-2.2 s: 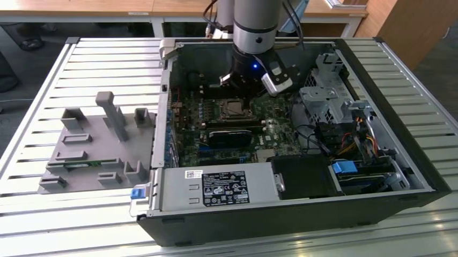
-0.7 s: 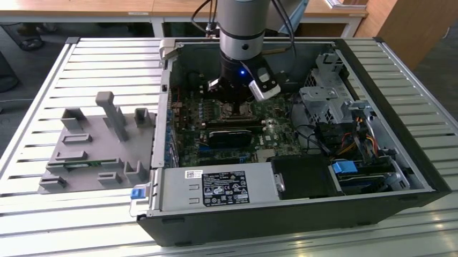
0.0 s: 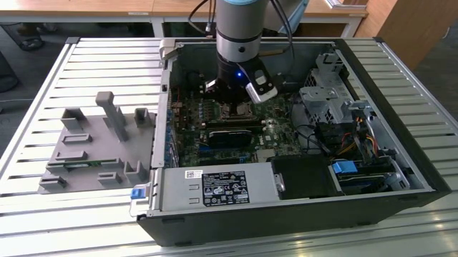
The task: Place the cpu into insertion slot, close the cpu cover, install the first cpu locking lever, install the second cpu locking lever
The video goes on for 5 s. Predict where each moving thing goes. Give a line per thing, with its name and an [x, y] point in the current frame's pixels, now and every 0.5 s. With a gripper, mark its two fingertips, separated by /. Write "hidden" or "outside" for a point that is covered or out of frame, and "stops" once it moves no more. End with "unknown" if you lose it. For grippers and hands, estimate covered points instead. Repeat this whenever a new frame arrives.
gripper: [232, 113]/[232, 113] [232, 115]/[232, 115] [231, 116]/[230, 116] [229, 117]/[229, 117] [229, 117]/[229, 117] [228, 118]/[228, 118] [225, 119]/[225, 119] stops

